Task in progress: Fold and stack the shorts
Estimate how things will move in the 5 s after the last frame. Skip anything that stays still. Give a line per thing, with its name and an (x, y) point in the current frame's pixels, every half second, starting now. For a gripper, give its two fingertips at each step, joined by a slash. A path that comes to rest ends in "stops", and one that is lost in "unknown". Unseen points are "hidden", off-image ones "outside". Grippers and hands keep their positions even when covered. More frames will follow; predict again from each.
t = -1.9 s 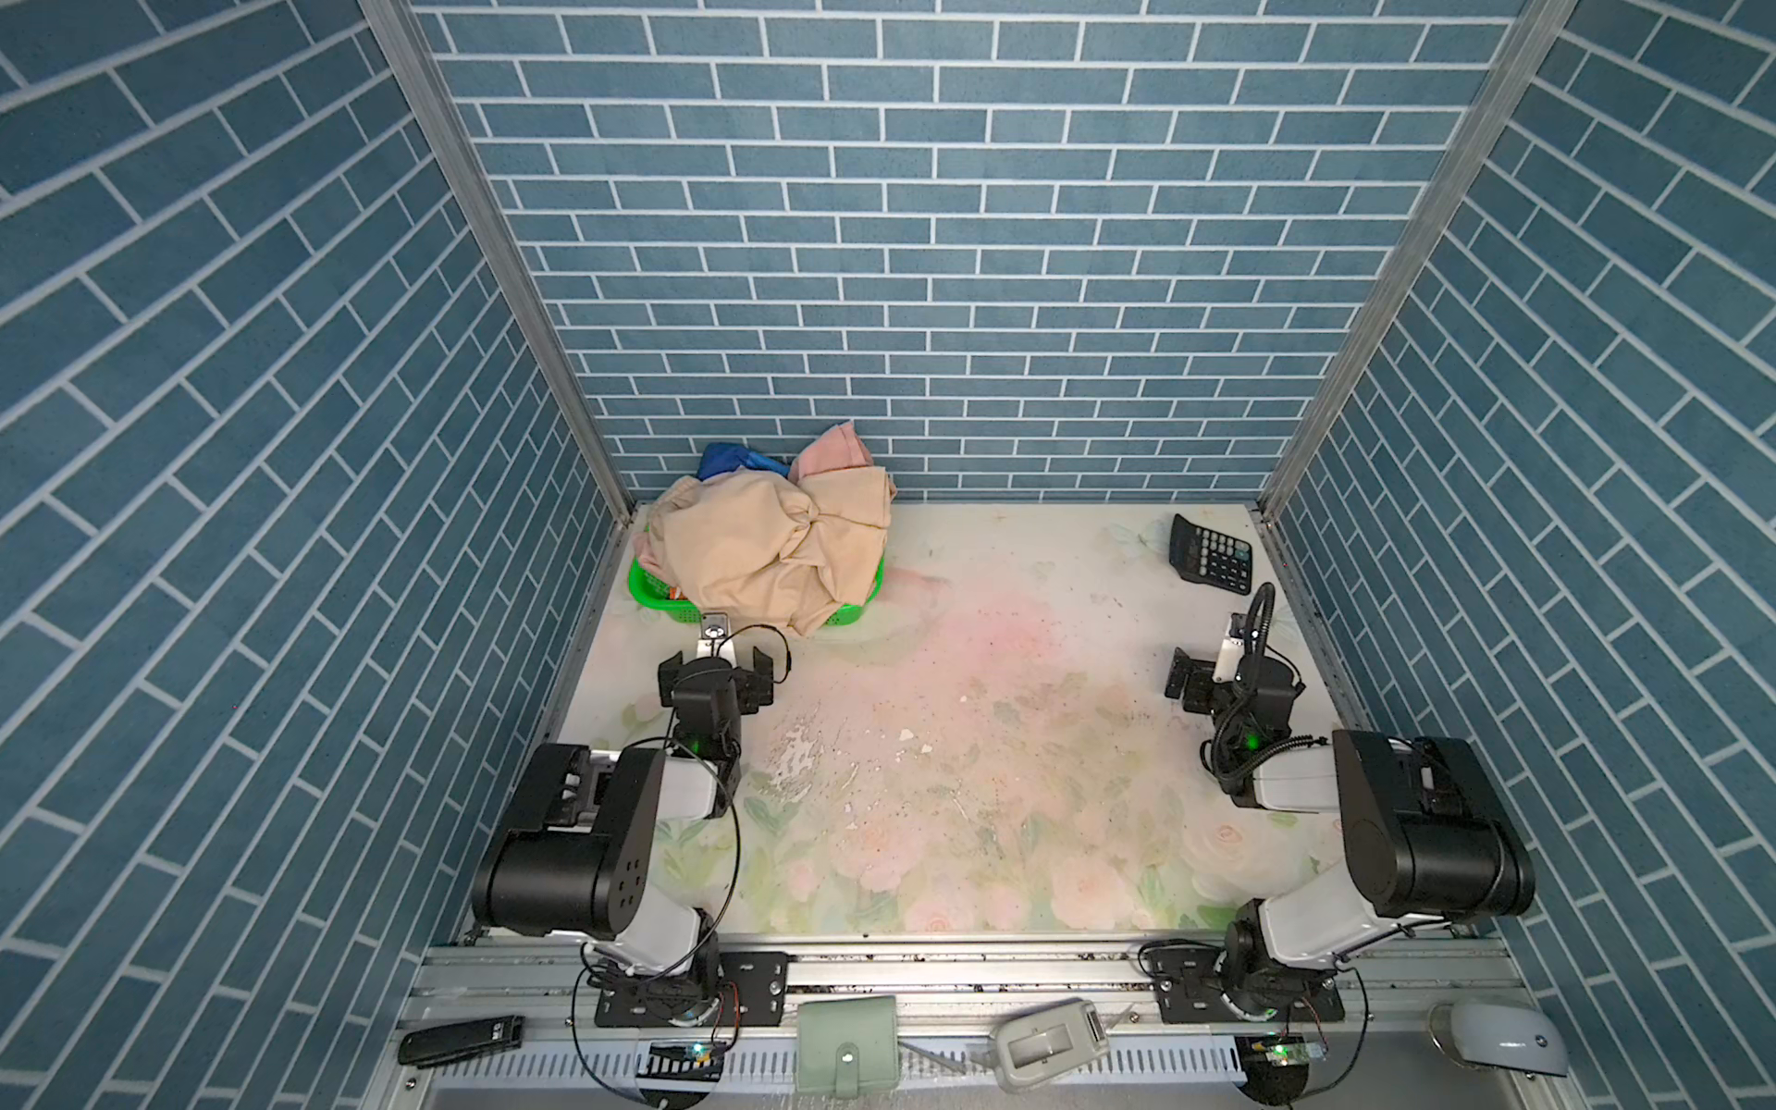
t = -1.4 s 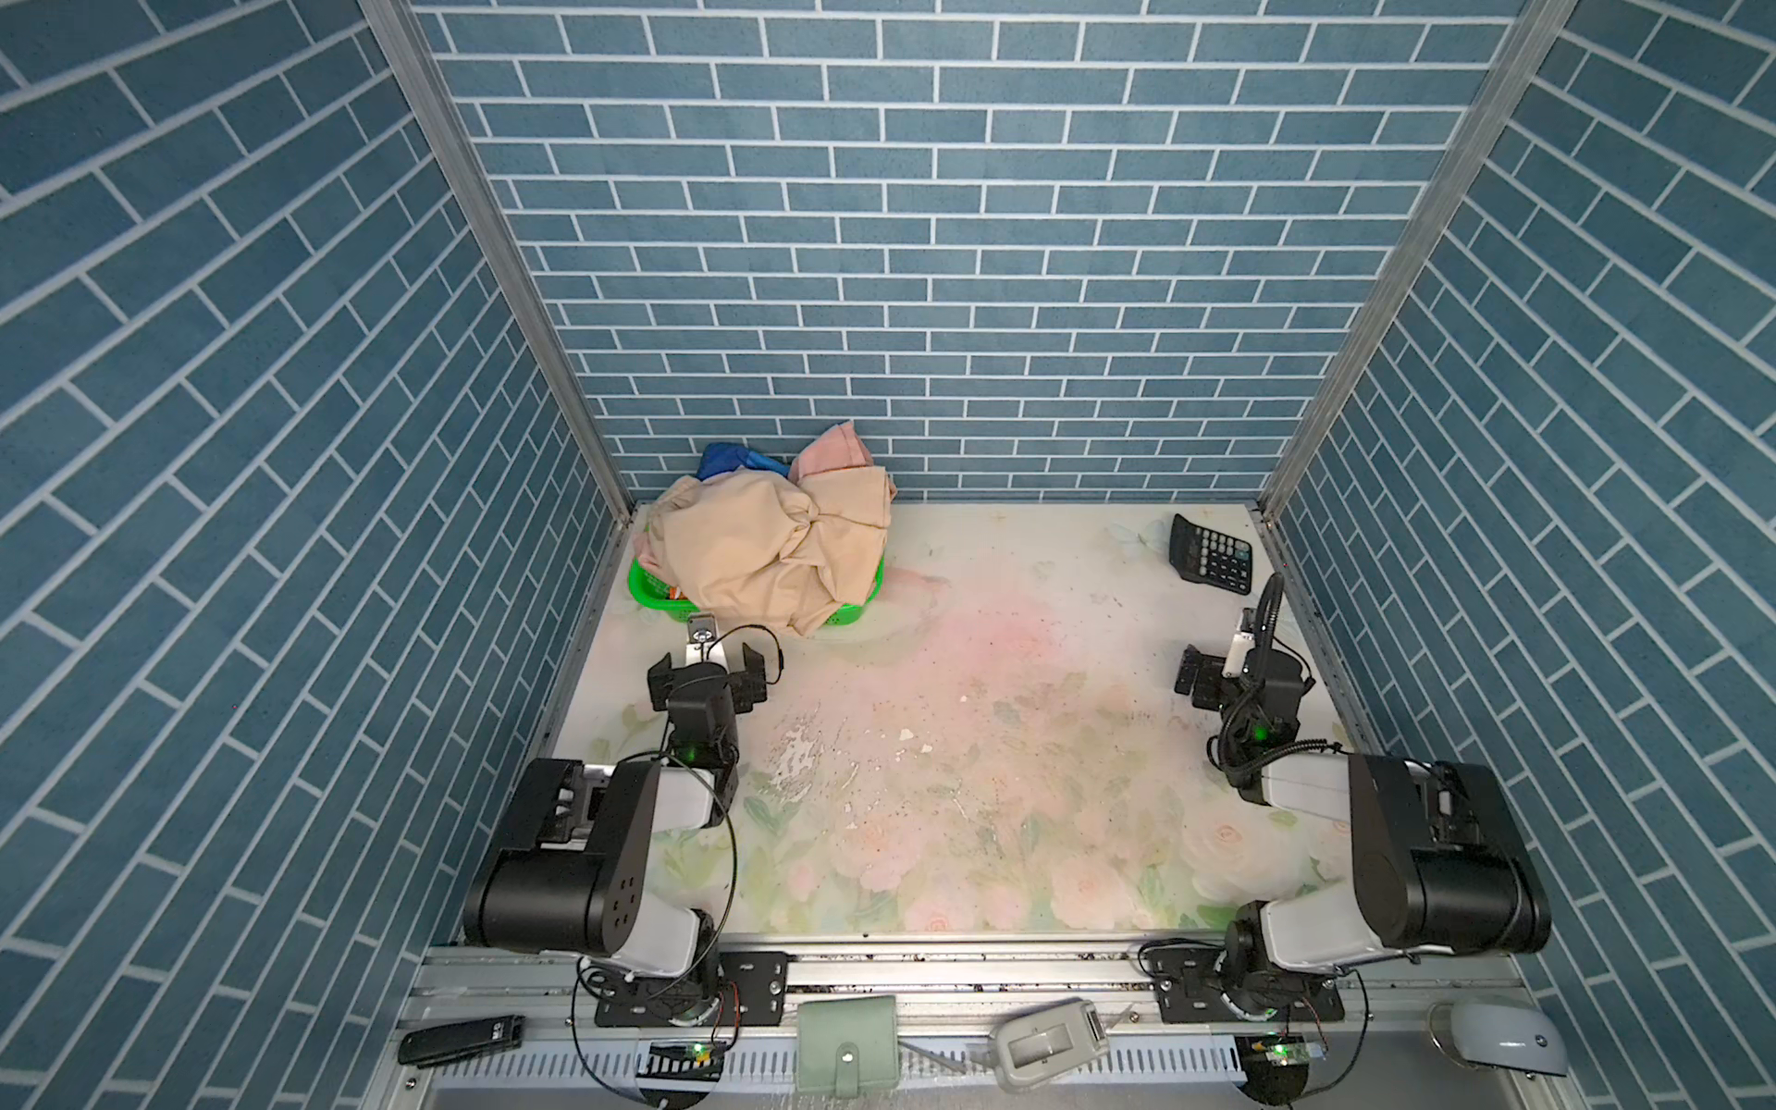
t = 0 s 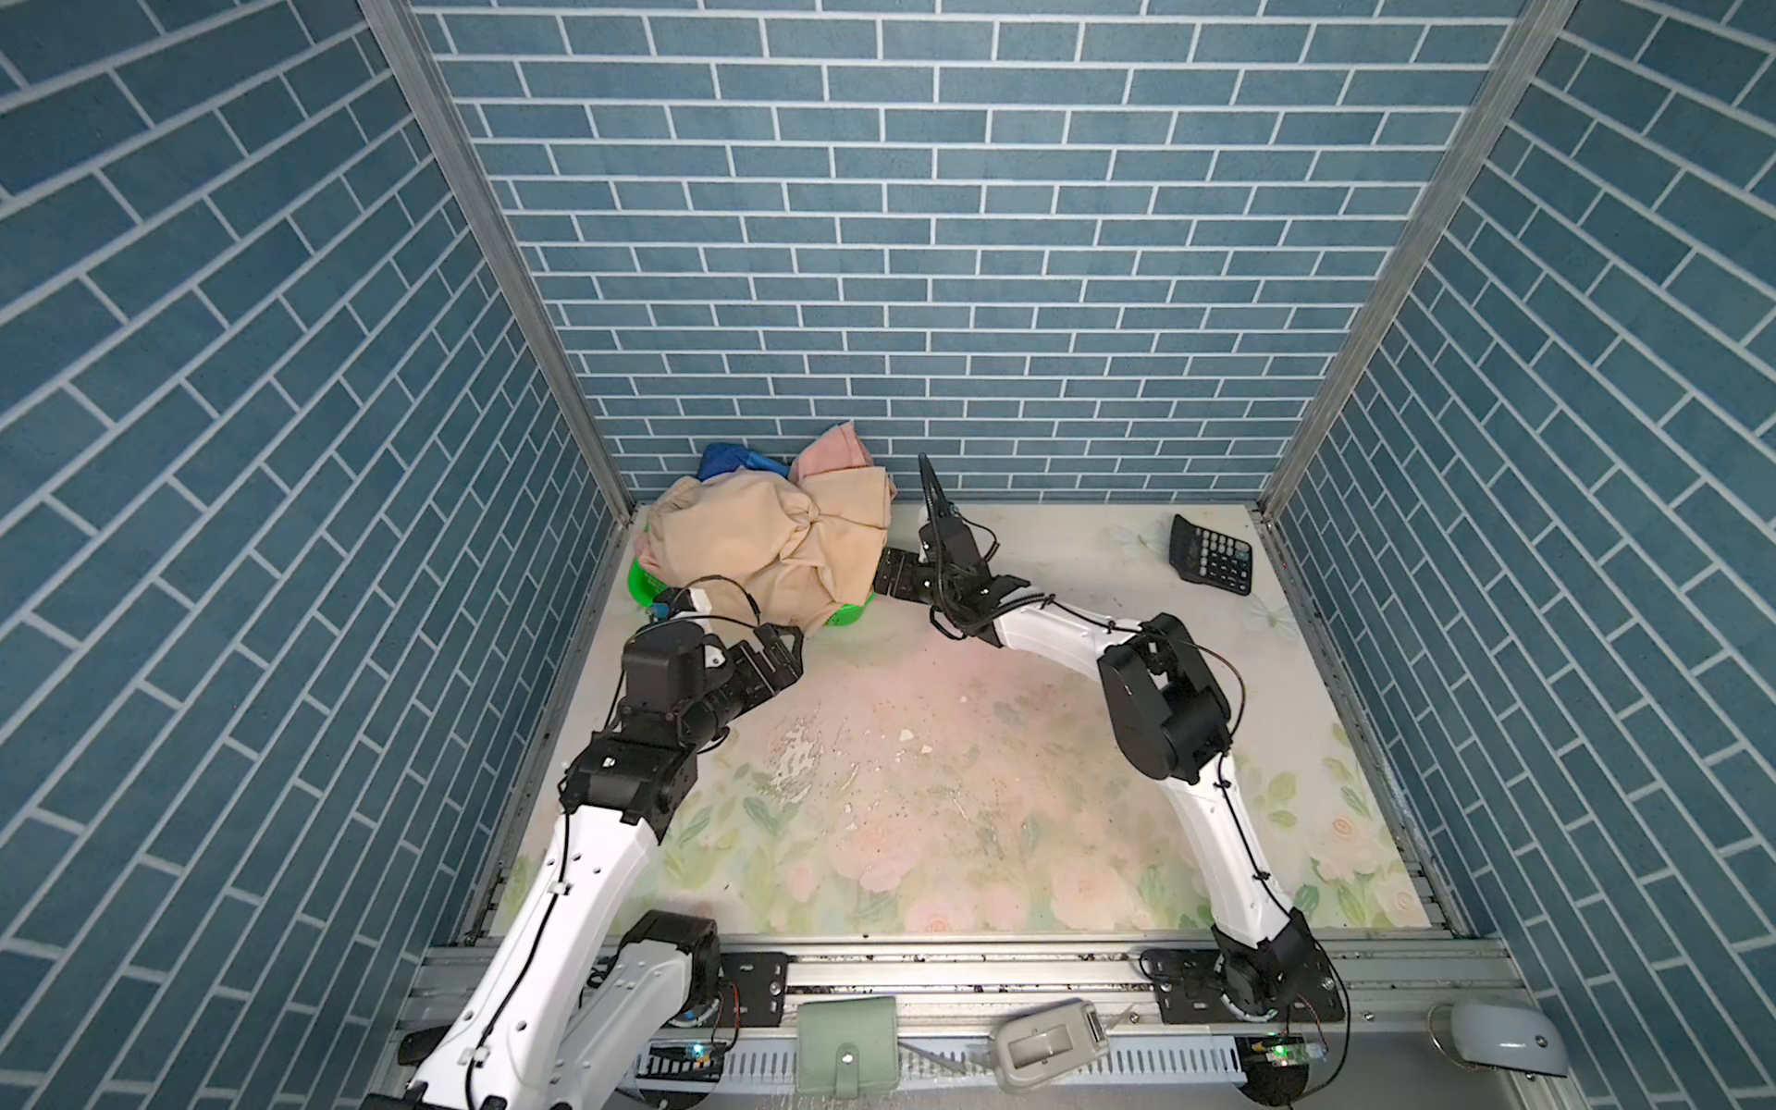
beige drawstring shorts: (769, 544) (771, 554) (893, 604) (989, 652) (1016, 669) (1015, 671) (1013, 674) (1032, 702) (1218, 733) (1254, 741) (1249, 716)
green laundry basket: (758, 563) (762, 566) (886, 610) (982, 650) (1007, 663) (1007, 663) (1007, 663) (1030, 688) (1229, 727) (1274, 741) (1265, 710)
pink shorts: (810, 480) (803, 482) (935, 530) (1040, 577) (1068, 594) (1068, 594) (1068, 594) (1102, 635) (1318, 719) (1360, 744) (1326, 710)
blue garment: (741, 469) (734, 474) (864, 512) (962, 547) (988, 558) (988, 558) (988, 558) (1027, 580) (1265, 630) (1326, 658) (1313, 630)
robot's right gripper: (867, 563)/(909, 574) (872, 572)/(875, 573) (992, 620)/(997, 622) (1125, 706)/(1142, 713) (1157, 636)/(1229, 651) (1002, 656)/(1061, 632) (922, 739)/(955, 708) (936, 722)/(944, 713) (1105, 699)/(1117, 695) (1146, 683)/(1158, 682) (1133, 656)/(1156, 652)

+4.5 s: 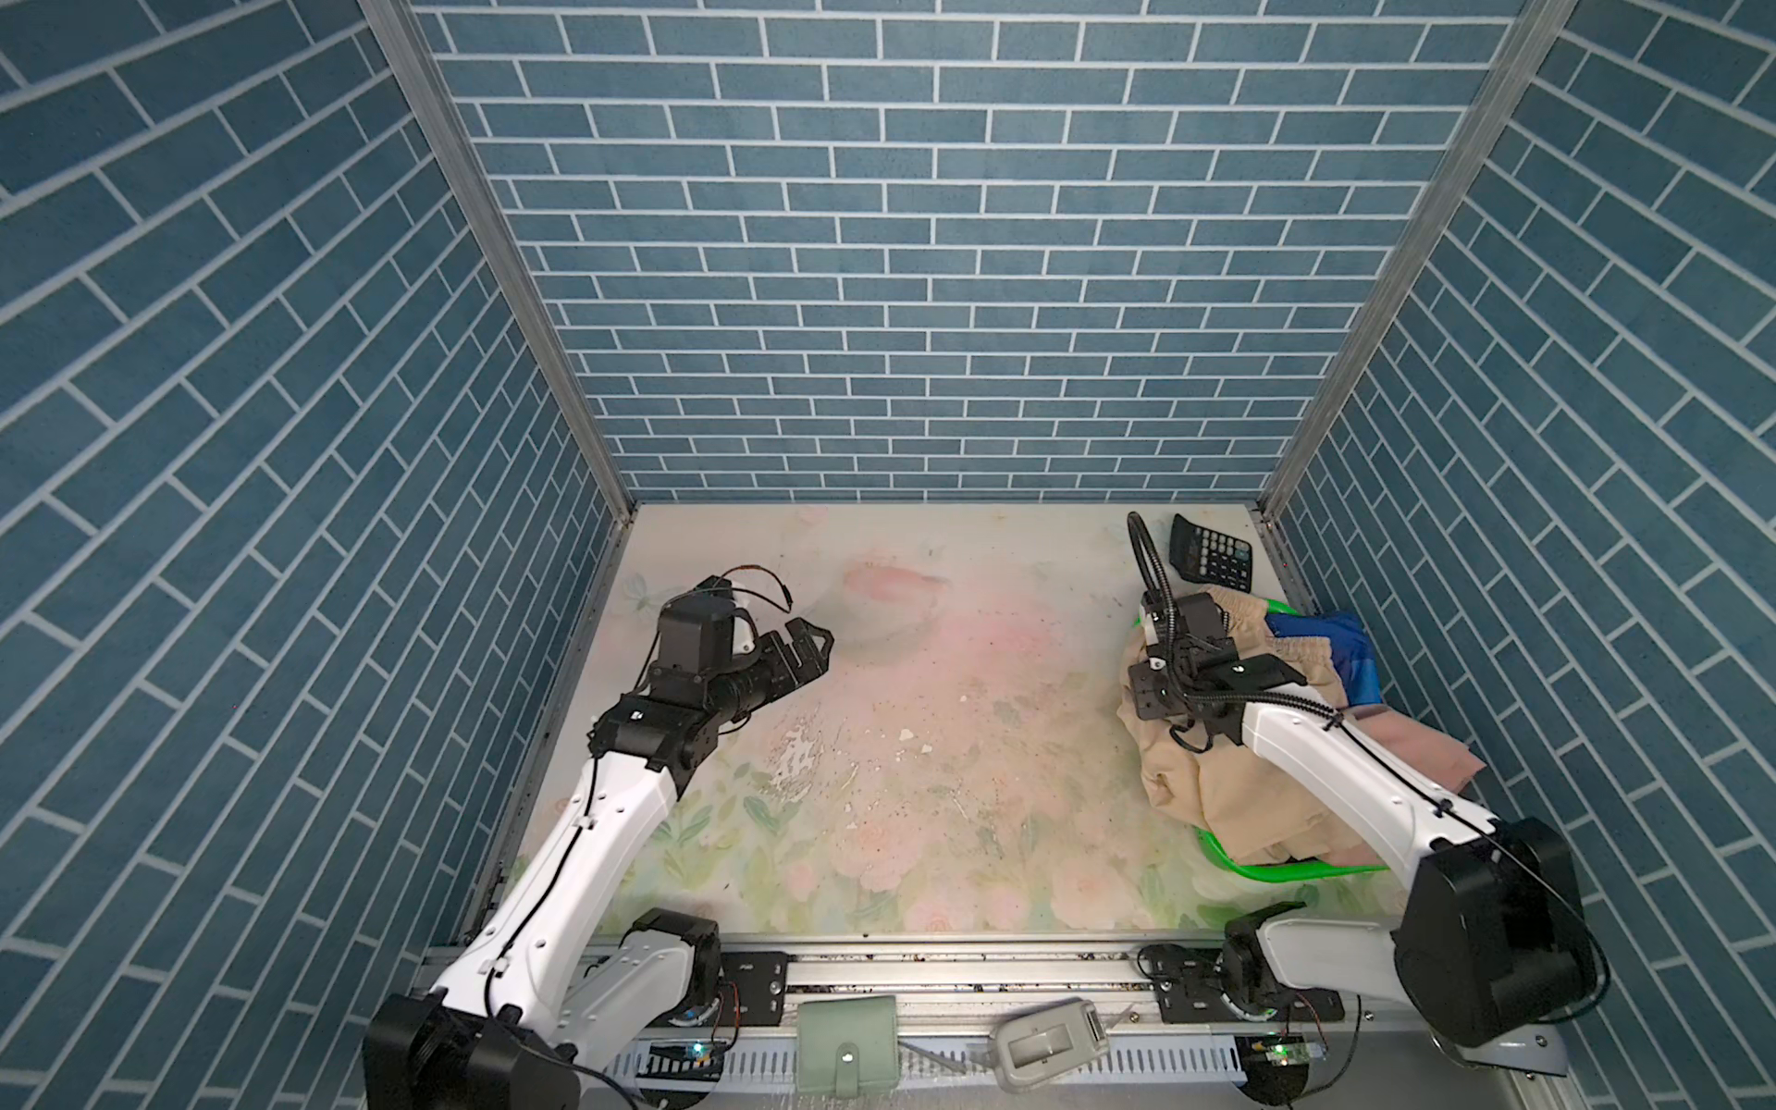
beige drawstring shorts: (1254, 741) (1249, 716) (1240, 716) (1240, 711) (1245, 691) (1118, 700) (1086, 732) (1077, 752) (1029, 708) (959, 669) (880, 663)
pink shorts: (1360, 744) (1326, 710) (1326, 710) hidden (1307, 710) stops
robot's left gripper: (778, 668)/(832, 637) (782, 670)/(837, 639) (816, 656)/(873, 634) (875, 645)/(937, 639) (871, 629)/(937, 626) (753, 607)/(810, 576) (792, 663)/(841, 629) (832, 696)/(884, 666) (884, 663)/(886, 661) (764, 516)/(764, 516) (736, 666)/(755, 640)
robot's right gripper: (1146, 683)/(1158, 682) (1133, 656)/(1156, 652) (1167, 583)/(1227, 583) (1220, 626)/(1251, 641) (1231, 517)/(1231, 517) (900, 524)/(904, 524) (955, 584)/(1006, 589) (990, 652)/(1041, 661) (986, 644)/(1036, 653) (957, 600)/(1007, 607) (935, 674)/(990, 676)

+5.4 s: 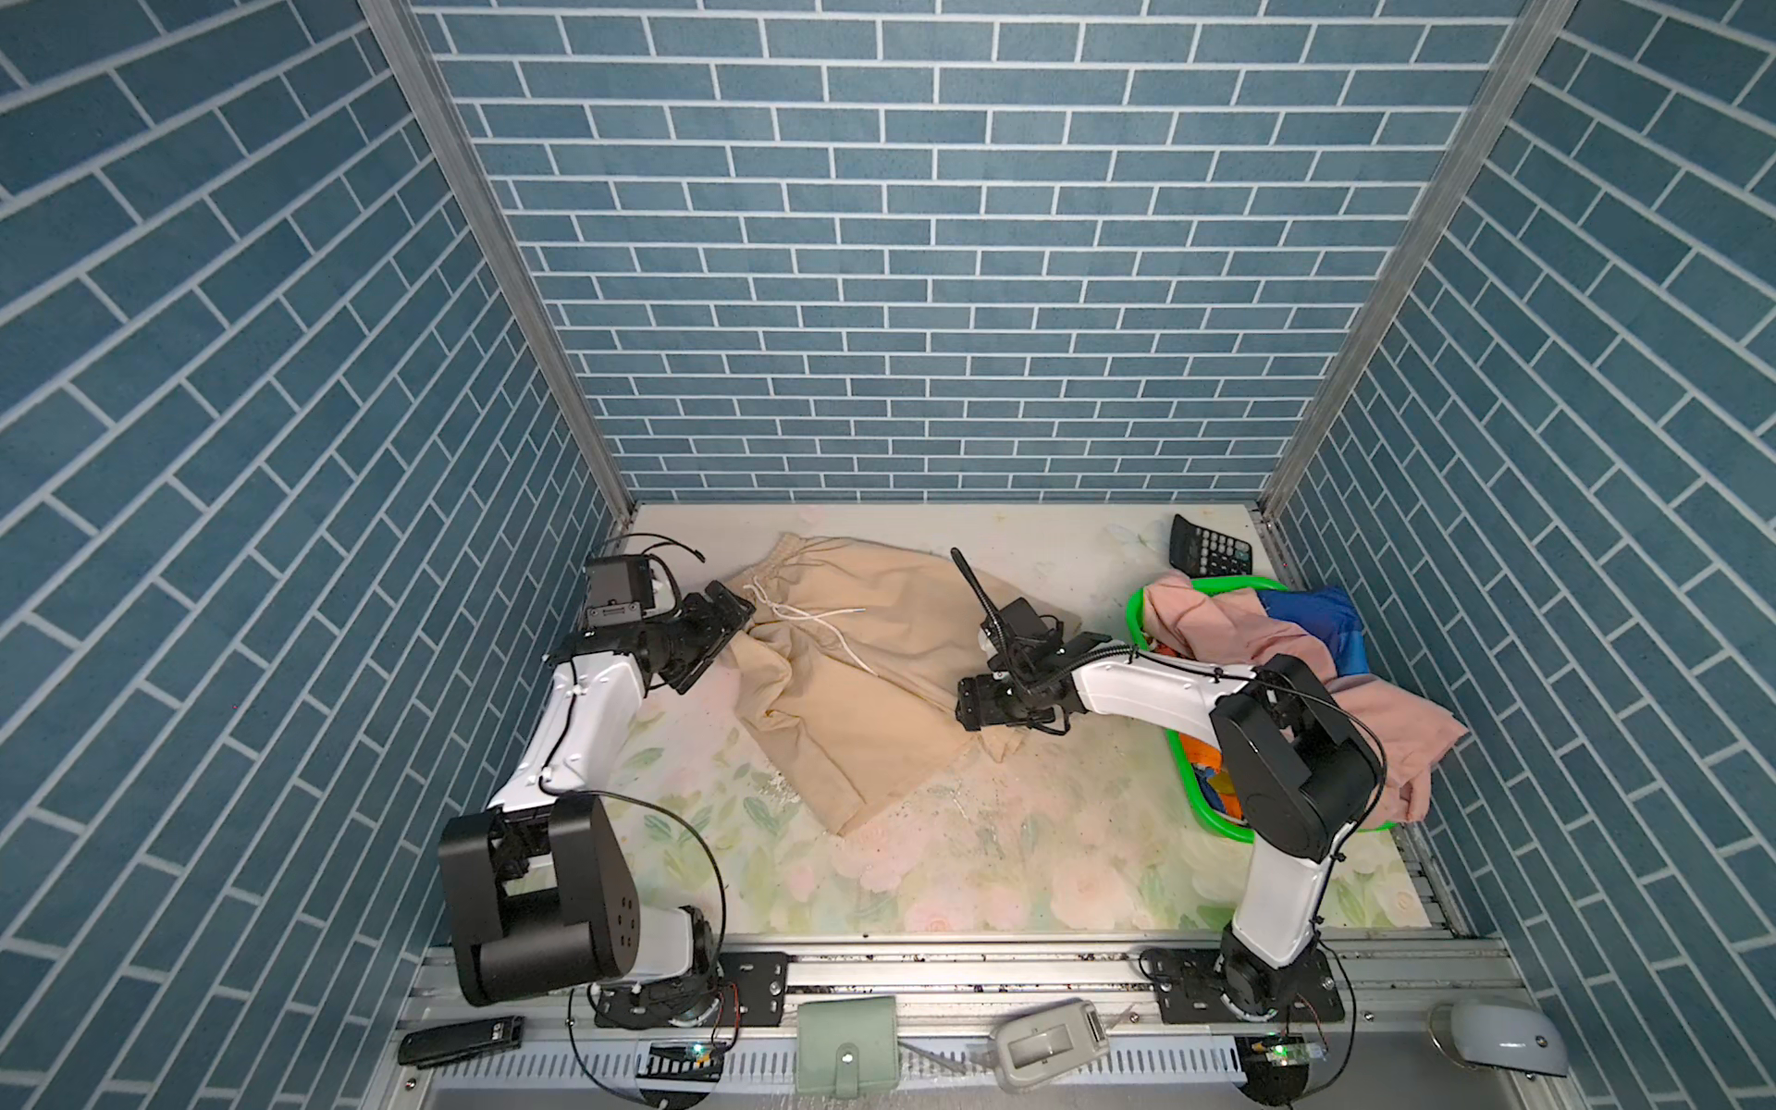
beige drawstring shorts: (880, 663) (887, 663) (891, 663) (895, 668) (901, 676) (906, 684) (910, 691) (910, 691) (910, 691) (910, 691) (890, 673)
robot's left gripper: (714, 653)/(752, 606) (710, 637)/(753, 589) (752, 633)/(797, 590) (753, 631)/(798, 589) (755, 603)/(801, 562) (782, 530)/(831, 507) (802, 546)/(847, 534) (805, 553)/(844, 542) (815, 543)/(828, 539) (818, 548)/(819, 548) (720, 521)/(720, 521)
robot's right gripper: (957, 714)/(1006, 712) (1017, 697)/(1029, 697) (958, 658)/(1004, 653) (946, 744)/(959, 740) (1048, 701)/(1054, 700) (1016, 684)/(1061, 675) (1011, 691)/(1056, 684) (1005, 689)/(1050, 683) (1005, 697)/(1050, 692) (1002, 691)/(1046, 687) (1012, 660)/(1059, 661)

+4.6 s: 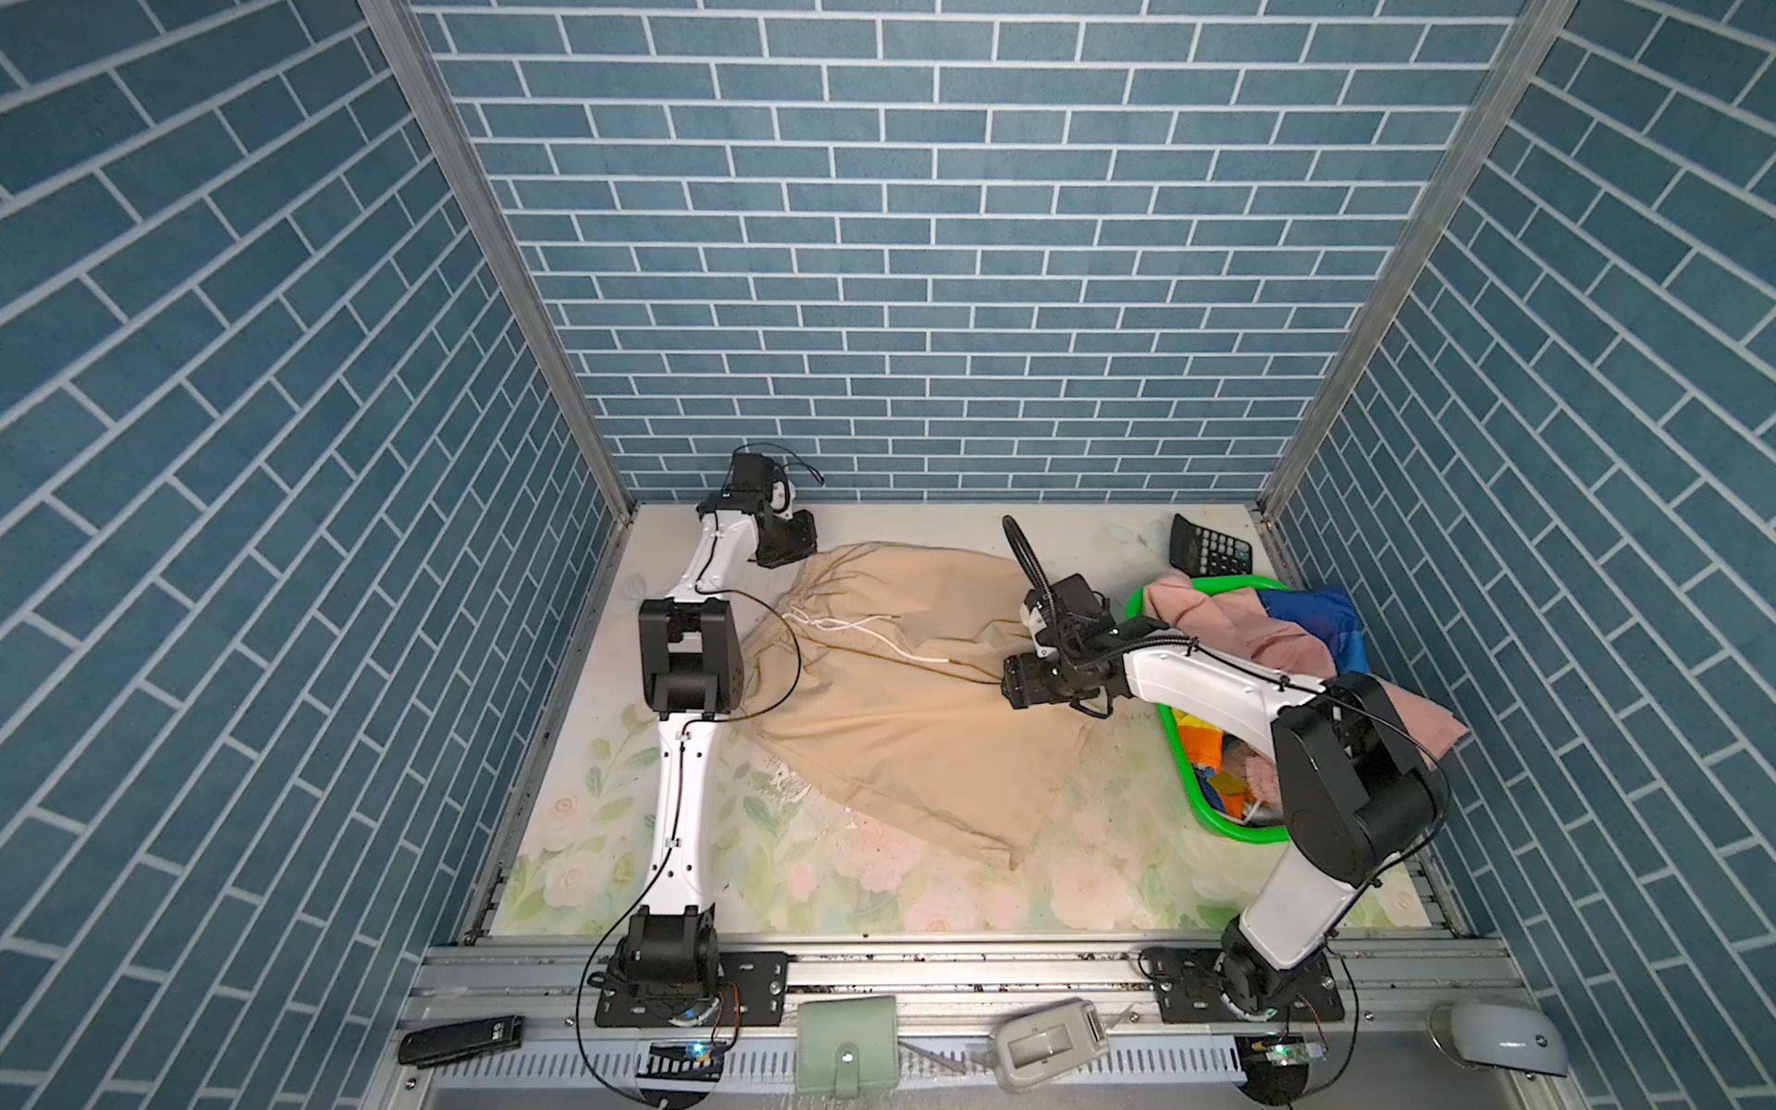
beige drawstring shorts: (910, 691) (885, 669) (896, 677) (893, 682) (890, 687) (890, 689) (889, 692) (888, 694) (881, 644) (877, 629) (870, 661)
robot's left gripper: (813, 547)/(813, 547) (710, 535)/(710, 535) (730, 606)/(730, 605) (728, 585)/(728, 585) (712, 591)/(712, 590) (714, 602)/(714, 602) (717, 601)/(717, 600) (721, 603)/(721, 603) (701, 513)/(702, 513) (685, 489)/(685, 488) (664, 560)/(664, 560)
robot's right gripper: (1002, 689)/(1046, 685) (1016, 635)/(1063, 638) (1001, 585)/(1047, 592) (1023, 600)/(1023, 600) (1023, 710)/(1032, 710) (1022, 576)/(1063, 580) (996, 571)/(1034, 574) (1009, 570)/(1011, 570) (1031, 493)/(1031, 493) (1063, 414)/(1063, 415) (1020, 581)/(1020, 581)

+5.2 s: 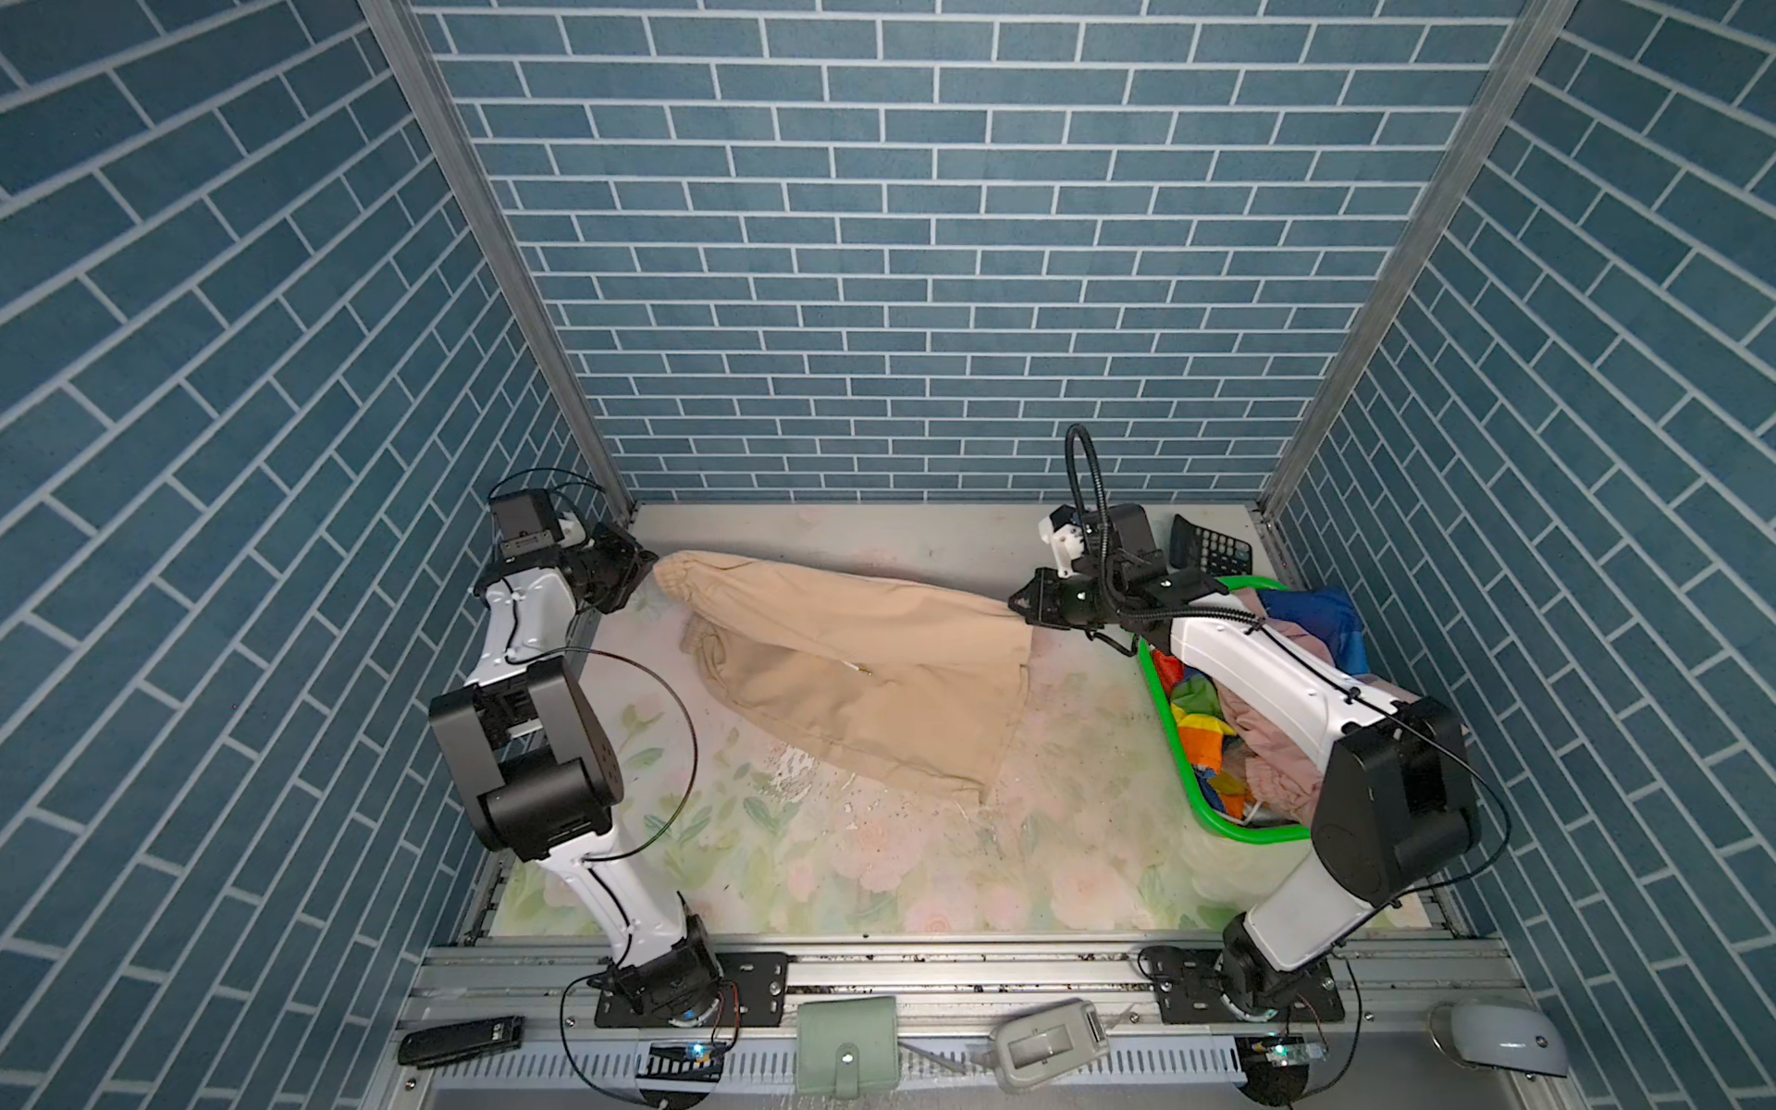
beige drawstring shorts: (866, 674) (864, 615) (879, 531) (910, 529) (896, 639) (889, 681) (881, 694) (872, 712) (872, 713) (877, 703) (883, 694)
robot's left gripper: (654, 555)/(654, 555) (642, 504)/(642, 503) (570, 366)/(570, 366) (539, 325)/(539, 325) (670, 504)/(670, 504) (697, 529)/(697, 528) (690, 503)/(690, 503) (673, 555)/(673, 555) (666, 610)/(666, 609) (662, 619)/(662, 618) (674, 628)/(674, 628)
robot's right gripper: (1012, 601)/(1012, 601) (1056, 476)/(1056, 477) (1172, 353)/(1173, 353) (1303, 304)/(1303, 304) (1080, 421)/(1080, 421) (1053, 453)/(1053, 453) (1056, 422)/(1056, 422) (1030, 582)/(1031, 582) (990, 764)/(991, 764) (1007, 700)/(1008, 700) (1019, 660)/(1019, 660)

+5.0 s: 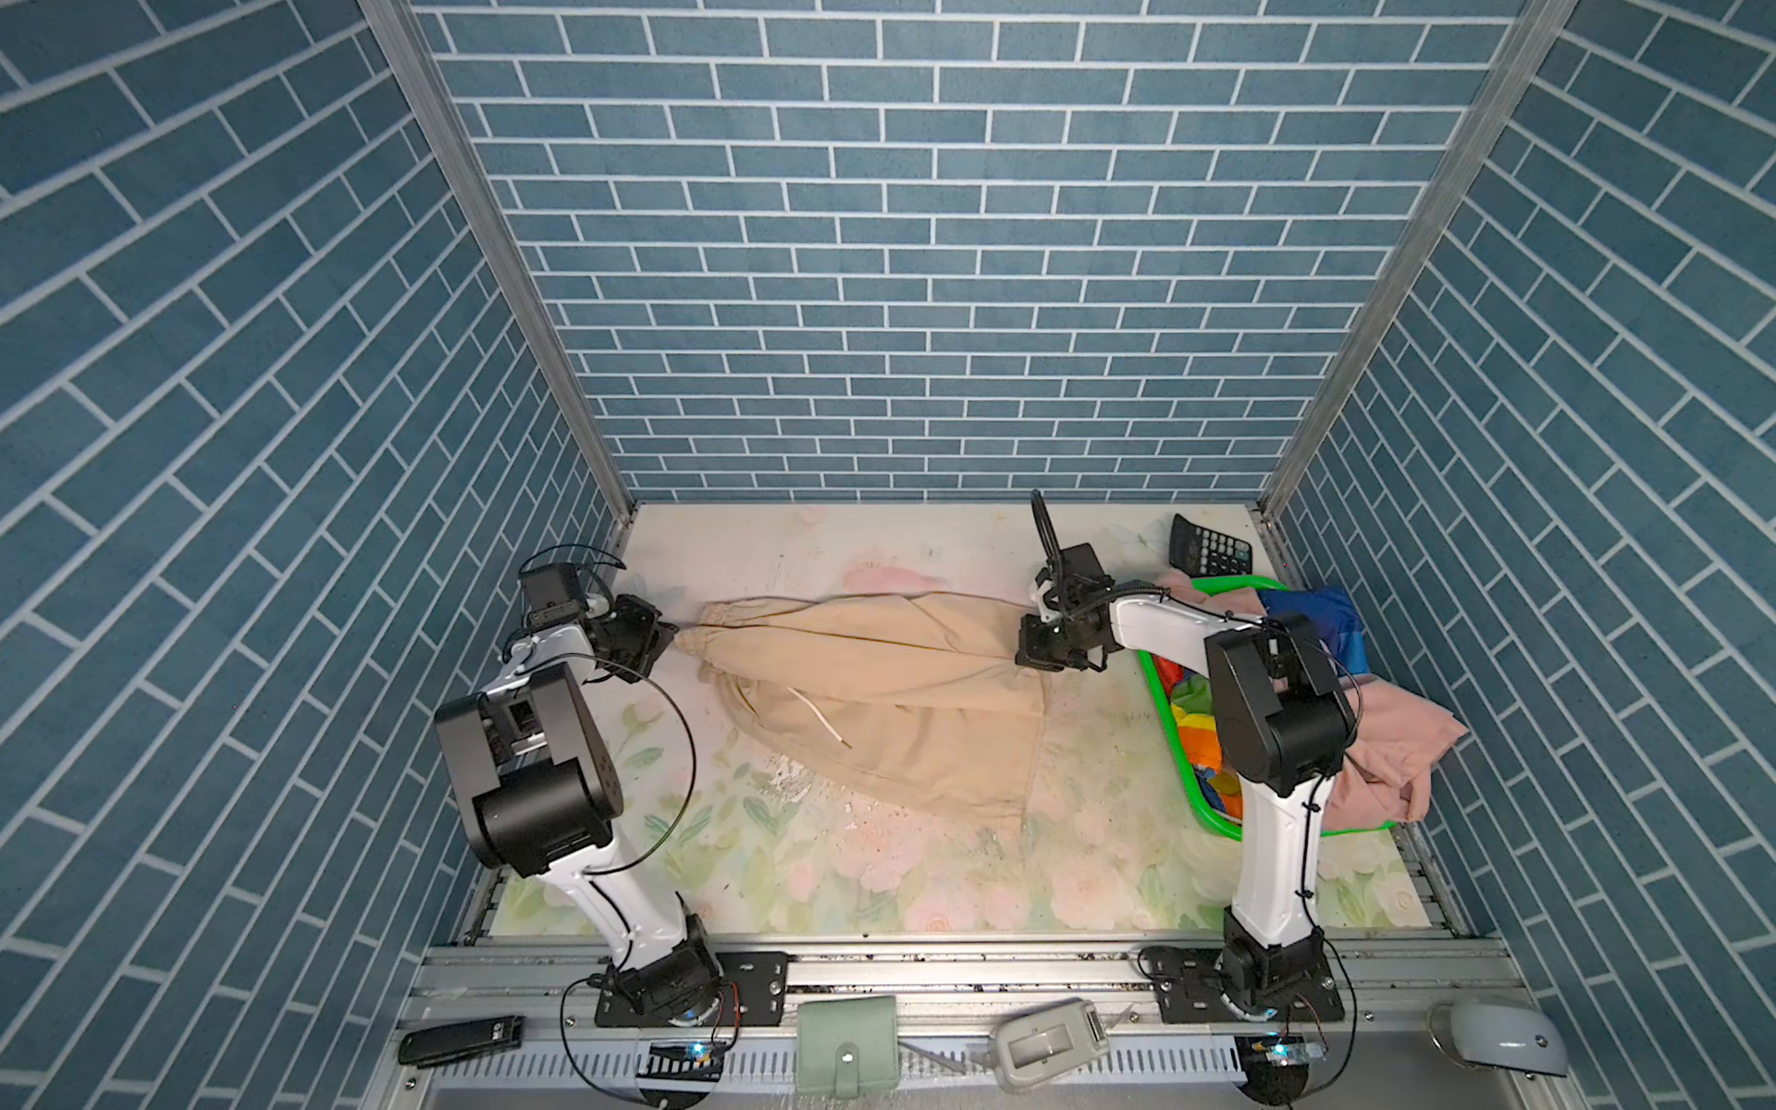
beige drawstring shorts: (882, 694) (892, 691) (894, 694) (894, 701) (895, 703) (901, 699) stops
robot's left gripper: (674, 628)/(674, 628) (690, 637)/(690, 637) (686, 598)/(686, 598) (680, 629)/(684, 618) (687, 632)/(704, 589) (764, 677)/(794, 628) (770, 719)/(802, 669) (774, 681)/(810, 634) (790, 723)/(825, 675) (766, 739)/(797, 687) (783, 653)/(828, 616)
robot's right gripper: (1019, 660)/(1019, 660) (1018, 616)/(1018, 616) (1037, 620)/(1038, 620) (1030, 802)/(1030, 802) (1035, 757)/(1079, 760) (1022, 686)/(1059, 694) (1032, 632)/(1032, 632) (1036, 630)/(1075, 639) (992, 730)/(1035, 738) (1011, 752)/(1053, 760) (997, 668)/(1043, 682)

